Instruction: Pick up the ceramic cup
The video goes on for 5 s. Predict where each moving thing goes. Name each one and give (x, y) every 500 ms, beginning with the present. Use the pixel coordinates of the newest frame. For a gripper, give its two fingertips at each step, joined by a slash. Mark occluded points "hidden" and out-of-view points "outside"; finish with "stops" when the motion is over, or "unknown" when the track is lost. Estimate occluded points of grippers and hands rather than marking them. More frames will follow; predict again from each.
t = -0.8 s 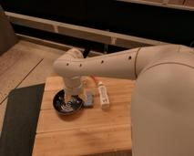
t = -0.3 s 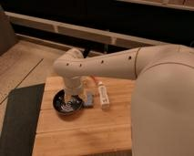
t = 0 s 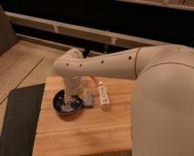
robot's right gripper: (68, 103)/(87, 100) (68, 103)/(87, 100) (68, 103)/(87, 101) (67, 100)/(86, 99) (71, 82)/(89, 82) (70, 82)/(88, 81) (76, 75)/(92, 75) (79, 71)/(93, 69) (81, 69)/(94, 66) (81, 68)/(95, 65) (81, 66)/(95, 63)

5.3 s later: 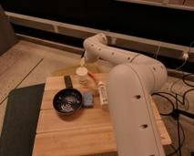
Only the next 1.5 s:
robot's right gripper: (82, 68)/(96, 65) (81, 70)/(94, 67) (81, 73)/(93, 71) (83, 74)/(86, 73)

